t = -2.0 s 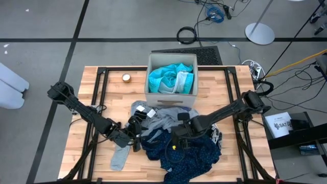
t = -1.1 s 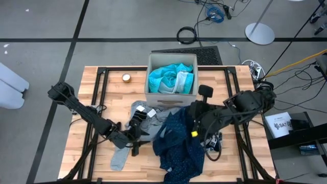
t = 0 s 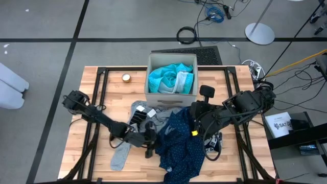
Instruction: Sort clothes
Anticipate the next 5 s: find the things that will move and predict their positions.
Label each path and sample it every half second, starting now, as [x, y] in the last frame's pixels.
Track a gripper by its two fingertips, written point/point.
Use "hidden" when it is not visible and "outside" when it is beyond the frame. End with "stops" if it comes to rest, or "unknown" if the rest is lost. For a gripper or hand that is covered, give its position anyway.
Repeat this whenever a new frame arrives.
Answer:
navy patterned shirt: [180, 145] [181, 145] [178, 142] [170, 123] [158, 99] [155, 99] [161, 134] [164, 153] [166, 148] [168, 144] [169, 143]
robot's left gripper: [163, 138]/[163, 145] [164, 142]/[164, 142] [159, 137]/[159, 137] [132, 114]/[132, 114] [89, 72]/[89, 72] [100, 82]/[100, 82] [122, 153]/[122, 153] [137, 171]/[137, 171] [149, 138]/[149, 138] [147, 131]/[147, 131] [147, 147]/[147, 147]
robot's right gripper: [186, 108]/[186, 108] [187, 108]/[187, 108] [187, 108]/[187, 108] [195, 87]/[195, 87] [208, 42]/[208, 42] [194, 57]/[194, 57] [197, 140]/[197, 140] [198, 160]/[198, 160] [192, 135]/[192, 135] [191, 138]/[191, 138] [188, 149]/[188, 148]

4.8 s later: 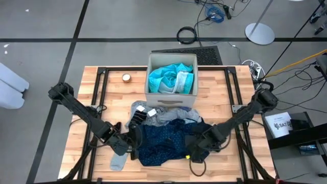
navy patterned shirt: [169, 143] [169, 143] [170, 143] [170, 143] [171, 143] [176, 144] stops
robot's left gripper: [148, 141]/[148, 141] [148, 148]/[148, 149] [148, 145]/[146, 153] [142, 131]/[140, 140] stops
robot's right gripper: [188, 147]/[188, 147] [186, 156]/[186, 153] [187, 159]/[187, 149] [190, 152]/[190, 151] [197, 143]/[197, 143] [199, 135]/[199, 135] [178, 148]/[178, 148] [174, 157]/[175, 152] [169, 164]/[170, 153] [172, 164]/[173, 153] [172, 161]/[173, 152]

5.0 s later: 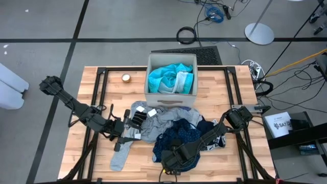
navy patterned shirt: [177, 145] [177, 145] [175, 145] [176, 145] [177, 143] [178, 139] [174, 131] [168, 116] [169, 83] [172, 65] [173, 65]
robot's right gripper: [172, 161]/[173, 152] [172, 156]/[172, 155] [168, 157]/[168, 156] [171, 152]/[171, 151] [177, 149]/[177, 148] [179, 140]/[179, 139] [178, 132]/[178, 131] [172, 114]/[172, 113] [174, 74]/[175, 73] [171, 57]/[172, 56] [171, 54]/[171, 53]

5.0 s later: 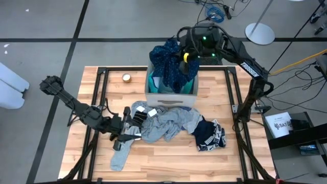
navy patterned shirt: [173, 65] [173, 70] [175, 76] [174, 79] stops
robot's left gripper: [143, 127]/[141, 137] [143, 126]/[141, 137] [145, 129]/[143, 139] [150, 119]/[149, 129] [150, 119]/[149, 129] [150, 118]/[150, 128] [150, 117]/[150, 127] [148, 113]/[148, 123] [141, 105]/[141, 115] [134, 102]/[135, 111] [133, 101]/[134, 110]
robot's right gripper: [171, 54]/[171, 53] [168, 61]/[168, 60] [170, 69]/[170, 69] [172, 66]/[172, 66] [166, 73]/[166, 72] [168, 76]/[169, 74] [166, 69]/[169, 63] [173, 66]/[176, 59] [183, 77]/[185, 69] [199, 92]/[199, 82] [209, 106]/[207, 95]

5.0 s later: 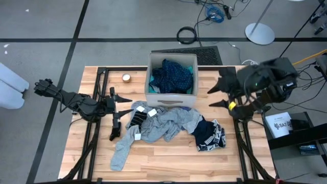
robot's left gripper: [133, 101]/[134, 110] [133, 101]/[134, 110] [139, 113]/[139, 121] [144, 116]/[144, 124] [137, 111]/[137, 119] [138, 111]/[138, 120] [138, 111]/[138, 119] [138, 112]/[138, 120] [138, 116]/[137, 124] [138, 116]/[137, 125] [143, 115]/[143, 123]
robot's right gripper: [209, 106]/[207, 95] [207, 120]/[205, 109] [193, 125]/[192, 116] [181, 130]/[181, 121] [174, 127]/[176, 119] [172, 123]/[175, 115] [172, 122]/[173, 117] [171, 121]/[171, 121] [161, 124]/[161, 124] [173, 115]/[173, 115] [189, 118]/[189, 118]

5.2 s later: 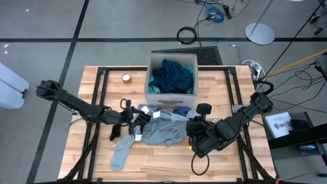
grey t-shirt: [163, 126] [163, 126] [162, 127] [162, 127] [162, 126] [165, 120] [166, 104] [161, 88] [160, 97] [163, 124] [166, 150]
robot's left gripper: [145, 112]/[146, 120] [148, 108]/[150, 115] [150, 108]/[151, 115] [151, 109]/[152, 113] [154, 110]/[154, 110] [146, 102]/[146, 102] [132, 84]/[132, 84] [108, 63]/[108, 63] [95, 58]/[95, 58] [110, 93]/[110, 93] [132, 157]/[132, 157]
robot's right gripper: [189, 119]/[189, 119] [188, 119]/[188, 119] [185, 120]/[185, 120] [185, 118]/[185, 118] [186, 120]/[186, 120] [192, 106]/[192, 106] [200, 82]/[200, 82] [210, 53]/[210, 53] [217, 48]/[217, 48] [213, 92]/[213, 92] [207, 154]/[207, 154]

